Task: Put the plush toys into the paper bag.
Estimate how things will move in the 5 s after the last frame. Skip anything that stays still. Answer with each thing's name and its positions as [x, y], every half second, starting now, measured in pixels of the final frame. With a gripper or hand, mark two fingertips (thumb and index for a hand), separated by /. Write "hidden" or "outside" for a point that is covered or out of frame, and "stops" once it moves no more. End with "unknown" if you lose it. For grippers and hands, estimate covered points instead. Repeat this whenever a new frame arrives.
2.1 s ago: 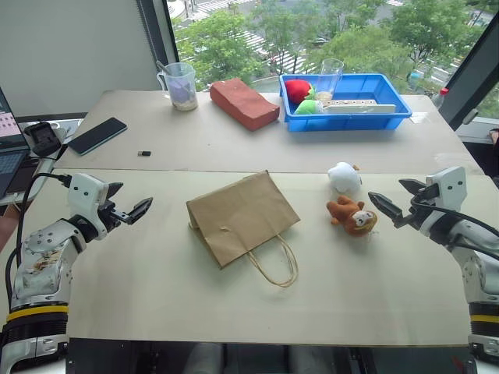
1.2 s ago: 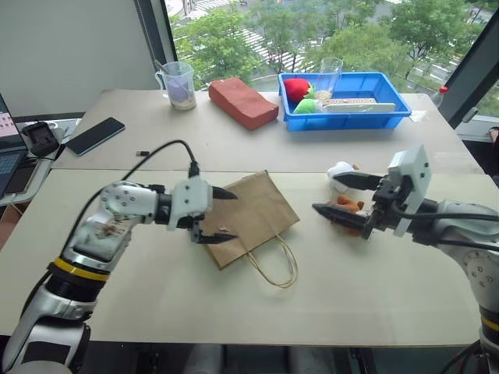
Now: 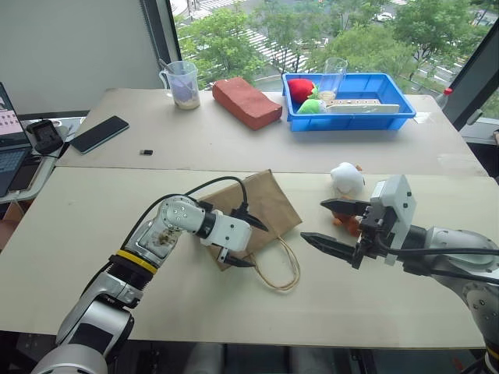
brown paper bag: [243, 219] [243, 219] [244, 218] [241, 212] [232, 203] [231, 204] [219, 204] [216, 197] [213, 189] [215, 183] [217, 182]
left gripper: [268, 231]/[256, 266] [278, 237]/[263, 273] [288, 253]/[277, 276] [281, 240]/[280, 244] [273, 191]/[272, 195] [272, 188]/[272, 192] [264, 160]/[264, 164] [250, 147]/[250, 151] [236, 135]/[237, 139] [229, 133]/[231, 137] [232, 141]/[234, 144]
right gripper: [320, 203]/[300, 234] [321, 201]/[300, 231] [322, 199]/[300, 229] [321, 206]/[303, 231] [309, 217]/[298, 231] [257, 215]/[256, 219] [227, 224]/[225, 229] [227, 217]/[226, 222] [228, 210]/[226, 215] [251, 201]/[244, 214] [312, 209]/[304, 222]
human hand: [495, 134]/[497, 144] [495, 134]/[497, 144] [495, 134]/[497, 144] [494, 135]/[495, 145] [489, 137]/[489, 147] [481, 139]/[483, 151] [473, 137]/[476, 150] [474, 137]/[477, 149] [474, 137]/[478, 149] [477, 138]/[481, 151] [482, 139]/[485, 152]

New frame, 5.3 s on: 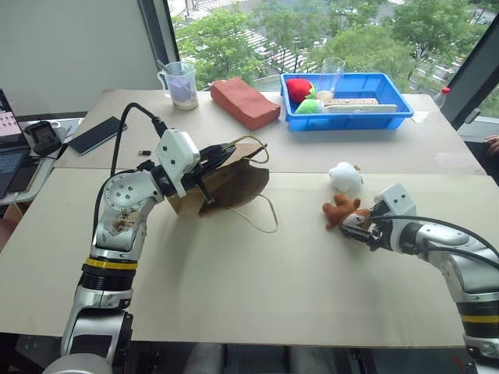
brown paper bag: [218, 181] [220, 183] [223, 191] [228, 193] [231, 190] [229, 186] [228, 185] [230, 185] [231, 190] [216, 196] [208, 197]
brown plush toy: [348, 215] [294, 203] [238, 205] [228, 200] [228, 198] [229, 198] [229, 198] [231, 197] [235, 201] hidden hidden
white plush toy: [345, 178] [345, 178] [344, 177] [340, 176] [338, 175] [335, 173] [325, 172] [304, 175] [257, 182] [241, 176] [236, 186]
left gripper: [234, 145]/[236, 149] [240, 143]/[241, 147] [252, 140]/[253, 144] [256, 140]/[257, 144] [249, 141]/[250, 145] [244, 141]/[246, 145] [244, 140]/[246, 144] [243, 142]/[245, 146] [254, 143]/[256, 146] [259, 144]/[260, 148] [253, 142]/[255, 146]
right gripper: [349, 213]/[339, 228] [299, 205]/[294, 213] [238, 206]/[234, 213] [222, 194]/[219, 206] [284, 170]/[268, 188] [337, 161]/[317, 178] [331, 169]/[320, 180] [308, 178]/[303, 184] [262, 185]/[258, 190] [240, 177]/[237, 181] [234, 191]/[230, 195]
human hand: [484, 140]/[487, 153] [484, 140]/[487, 153] [483, 139]/[486, 152] [477, 136]/[481, 149] [475, 135]/[480, 148] [475, 134]/[480, 147] [475, 134]/[480, 146] [478, 136]/[483, 148] [478, 136]/[483, 148] [477, 134]/[481, 147] [475, 133]/[479, 145]

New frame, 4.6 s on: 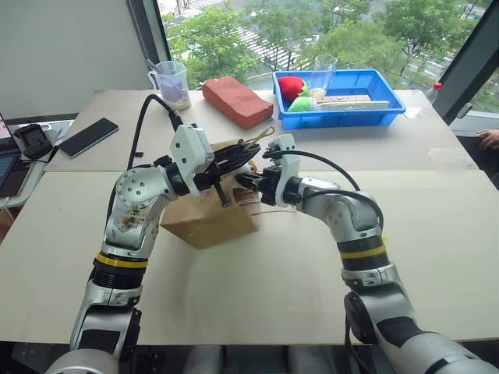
brown paper bag: [212, 197] [207, 196] [210, 196] [211, 196] [211, 197] [213, 196] [257, 175] [263, 189] [248, 179] [246, 182] [240, 180]
brown plush toy: hidden hidden hidden hidden [228, 203] [231, 203] [273, 173] hidden [249, 172] stops
white plush toy: [239, 175] [235, 189] hidden [224, 200] [224, 202] [226, 200] hidden hidden [244, 185] [249, 192] [242, 189]
left gripper: [259, 144]/[260, 148] [252, 141]/[253, 145] [260, 140]/[261, 144] [257, 146]/[259, 150] [257, 148]/[258, 152] [257, 147]/[258, 151] [259, 103]/[260, 107] [263, 130]/[264, 134] [261, 131]/[262, 135] [260, 148]/[260, 153] [257, 131]/[257, 135]
right gripper: [237, 175]/[235, 178] [233, 196]/[229, 199] [214, 200]/[211, 206] [248, 184]/[232, 204] [287, 206]/[275, 233] [278, 218]/[274, 224] [311, 161]/[308, 164] [260, 177]/[257, 182] [273, 155]/[270, 159] stops
human hand: [476, 134]/[481, 146] [474, 133]/[478, 145] [476, 134]/[480, 146] [479, 136]/[483, 148] [475, 133]/[479, 145] [479, 138]/[480, 150] [489, 140]/[490, 153] [479, 134]/[483, 145] [477, 131]/[481, 142] stops

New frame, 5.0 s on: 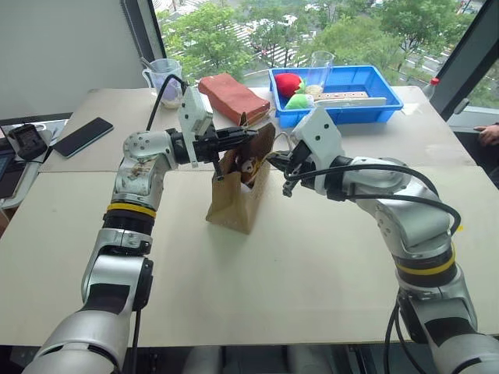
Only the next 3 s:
brown paper bag: [240, 180] [238, 182] [240, 182] [245, 181] [249, 175] [260, 183] [274, 198]
left gripper: [257, 131]/[257, 135] [248, 137]/[254, 157] [199, 168]/[225, 198] [225, 185]/[252, 212] [228, 184]/[247, 192] [236, 189]/[238, 191] [238, 197]/[237, 200]
right gripper: [269, 155]/[266, 158] [264, 155]/[248, 173] [273, 138]/[254, 172] [270, 134]/[247, 169] [271, 132]/[253, 168] [309, 110]/[294, 148] [356, 81]/[342, 118]

